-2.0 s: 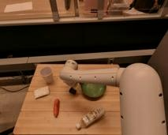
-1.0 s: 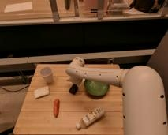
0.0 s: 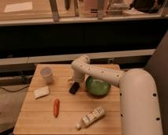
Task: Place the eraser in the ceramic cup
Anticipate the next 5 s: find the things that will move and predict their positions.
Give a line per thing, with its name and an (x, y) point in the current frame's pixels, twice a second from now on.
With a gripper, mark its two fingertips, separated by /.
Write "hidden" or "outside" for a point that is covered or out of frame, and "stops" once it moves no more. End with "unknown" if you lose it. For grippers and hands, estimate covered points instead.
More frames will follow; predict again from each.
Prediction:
black eraser: (74, 88) (74, 88) (74, 88) (74, 88) (70, 89) (69, 87) (69, 87) (69, 87) (68, 86) (66, 82) (64, 79)
robot's right gripper: (83, 90)/(69, 84) (82, 91)/(68, 84) (78, 90)/(71, 87) (75, 88)/(74, 87) (69, 87)/(68, 87) (69, 86)/(68, 86) (69, 86)/(68, 86) (69, 86)/(68, 85) (69, 86)/(68, 85) (67, 82)/(66, 82) (64, 79)/(63, 78)

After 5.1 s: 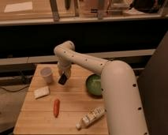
black eraser: (63, 79) (61, 77) (59, 75) (57, 74) (54, 73) (52, 72) (50, 71) (49, 70) (48, 70) (48, 69) (46, 69)
robot's right gripper: (63, 78)/(62, 78) (62, 77)/(61, 76) (60, 75)/(59, 74) (57, 74)/(56, 73) (55, 72)/(54, 71) (54, 70)/(53, 70) (52, 69)/(51, 69) (50, 69)/(49, 69) (52, 70)/(47, 68) (53, 70)/(44, 67) (55, 71)/(41, 66)

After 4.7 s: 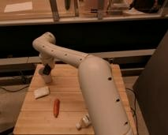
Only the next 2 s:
black eraser: (47, 69) (45, 69) (45, 71) (45, 73) (45, 73)

